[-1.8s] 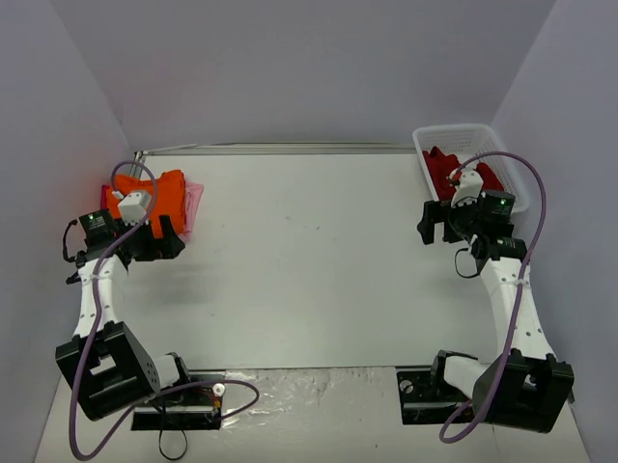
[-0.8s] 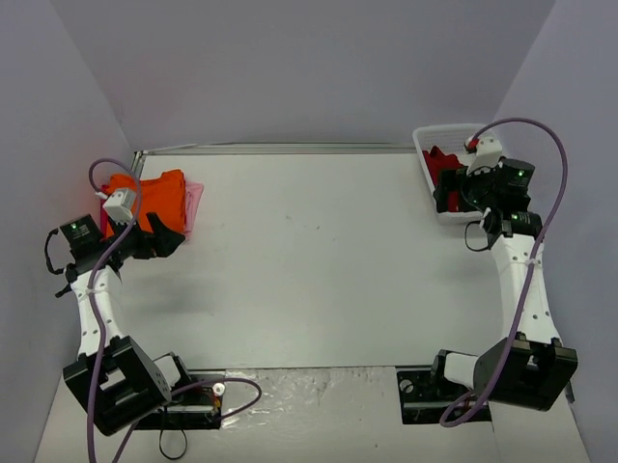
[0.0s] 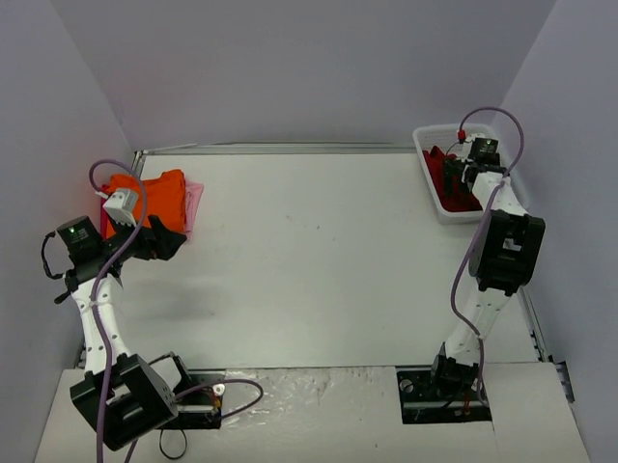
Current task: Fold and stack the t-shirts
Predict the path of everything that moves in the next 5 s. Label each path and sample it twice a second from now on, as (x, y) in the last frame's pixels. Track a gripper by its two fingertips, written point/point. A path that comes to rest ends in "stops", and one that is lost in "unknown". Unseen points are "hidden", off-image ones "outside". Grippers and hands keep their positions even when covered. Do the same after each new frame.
dark red t-shirt: (462, 181) (461, 180) (460, 181) (459, 185) (450, 173) (394, 154) (310, 260) stops
right gripper: (447, 194)/(464, 192) (451, 195)/(463, 193) (457, 192)/(464, 190) (469, 169)/(473, 169) (461, 141)/(465, 143) (421, 114)/(427, 121) (379, 178)/(396, 202) (348, 210)/(367, 231) (309, 231)/(331, 251) (291, 236)/(316, 255) (279, 246)/(304, 265)

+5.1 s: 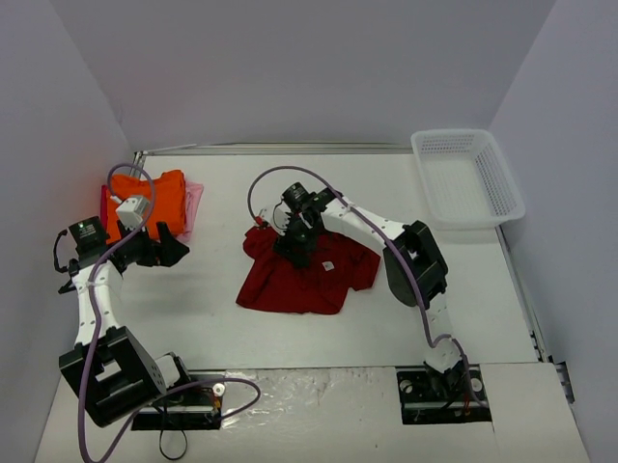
dark red t-shirt: (310, 260) (310, 260) (310, 260) (310, 260) (310, 260) (309, 260) (311, 254) (319, 242) (329, 236) stops
left gripper: (189, 250)/(161, 223) (189, 250)/(161, 223) (189, 250)/(161, 223) (188, 249)/(161, 221) (188, 250)/(161, 222) (188, 250)/(161, 222) (188, 250)/(161, 222) (196, 252)/(175, 223) (220, 261)/(231, 250) (236, 257)/(251, 251) (249, 249)/(262, 244)
right gripper: (277, 248)/(302, 266) (296, 250)/(331, 262) (310, 269)/(343, 276) (299, 290)/(334, 294) (298, 295)/(334, 299) (306, 288)/(326, 290) (319, 249)/(327, 251) (355, 197)/(359, 201) (388, 188)/(392, 192) (393, 192)/(397, 196) (394, 196)/(398, 200)

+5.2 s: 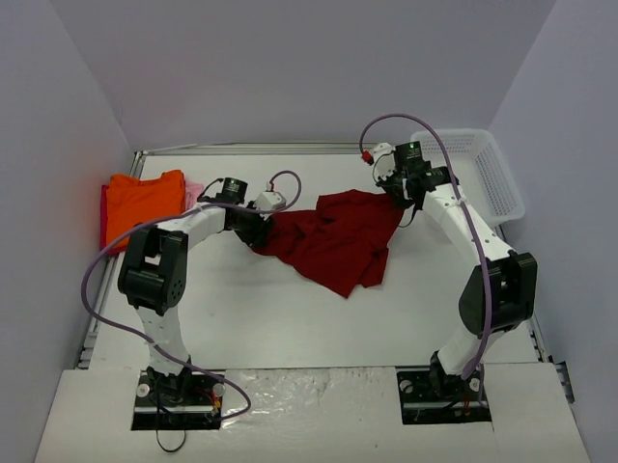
dark red t-shirt: (332, 238) (326, 234) (305, 214) (299, 226) (293, 229) (298, 230) (304, 235) stops
left gripper: (254, 246)/(266, 241) (229, 236)/(233, 234) (181, 209)/(185, 205) (172, 217)/(176, 212) (155, 209)/(159, 204) (187, 182)/(192, 178) (227, 198)/(240, 175) (226, 226)/(245, 199) (220, 267)/(245, 242) (215, 298)/(244, 274) (214, 301)/(244, 277)
right gripper: (394, 198)/(398, 202) (405, 196)/(409, 200) (423, 189)/(426, 193) (425, 200)/(428, 204) (438, 182)/(441, 187) (414, 176)/(417, 180) (395, 164)/(407, 188) (395, 176)/(412, 206) (399, 214)/(420, 245) (393, 241)/(414, 271) (389, 251)/(407, 282)

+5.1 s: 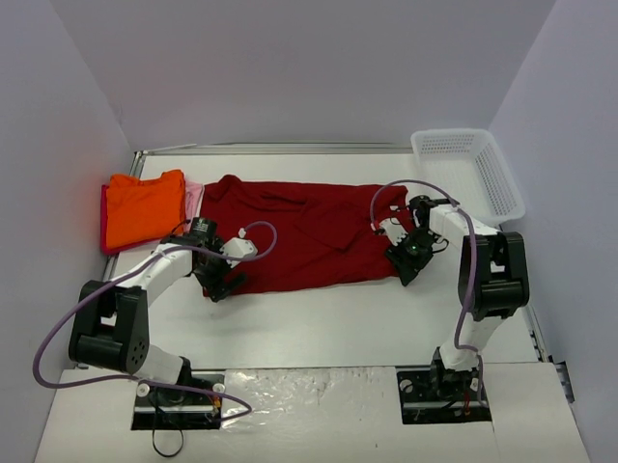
left gripper: (214, 301)/(244, 277) (214, 301)/(244, 279) (211, 303)/(235, 285) (205, 300)/(210, 298) (204, 291)/(209, 289) (205, 272)/(210, 270) (209, 262)/(214, 260) (219, 241)/(234, 232) (214, 250)/(238, 236) (213, 261)/(239, 246) (216, 261)/(241, 245)
right gripper: (388, 253)/(406, 284) (389, 252)/(404, 278) (402, 269)/(407, 273) (402, 269)/(407, 273) (403, 266)/(408, 270) (406, 250)/(411, 254) (404, 251)/(409, 255) (401, 247)/(406, 250) stops

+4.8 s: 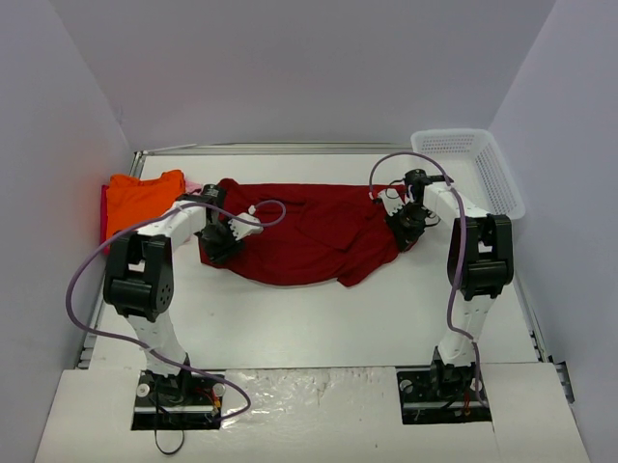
dark red t-shirt: (303, 231) (303, 231) (303, 231) (303, 231) (304, 216) (301, 211) (306, 222) (306, 237) (304, 189) (306, 180) (316, 220)
left gripper: (215, 263)/(240, 248) (217, 259)/(241, 242) (219, 255)/(228, 249) (219, 254)/(225, 251) (193, 216)/(197, 213) (183, 213)/(187, 209) (175, 222)/(179, 217) (177, 221)/(182, 217) (177, 154)/(182, 151) (155, 172)/(159, 167) (134, 179)/(137, 175)
right gripper: (401, 247)/(406, 250) (400, 248)/(405, 252) (400, 248)/(405, 252) (400, 248)/(405, 252) (407, 206)/(411, 211) (417, 197)/(421, 202) (429, 206)/(433, 210) (415, 207)/(419, 211) (418, 142)/(423, 146) (438, 152)/(442, 157) (460, 155)/(464, 159)

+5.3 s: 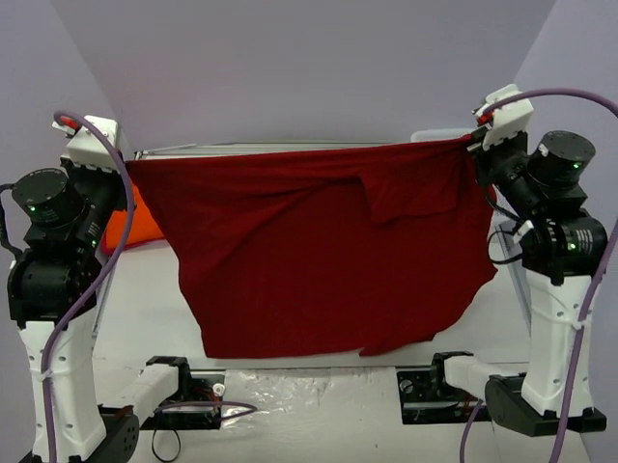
dark red t-shirt: (323, 247) (317, 238) (316, 177) (319, 252) (319, 258) stops
left gripper: (125, 169)/(128, 164) (188, 167)/(192, 164) (181, 160)/(189, 146) (191, 275)/(206, 237) (189, 230)/(201, 202) (204, 234)/(214, 233) (204, 236)/(214, 237) (203, 236)/(213, 238) (202, 236)/(212, 238) (204, 237)/(212, 239) (200, 231)/(210, 231)
right gripper: (472, 142)/(476, 147) (414, 138)/(418, 143) (426, 126)/(432, 141) (425, 219)/(438, 257) (413, 192)/(424, 228) (398, 193)/(407, 221) (388, 191)/(399, 218) stops

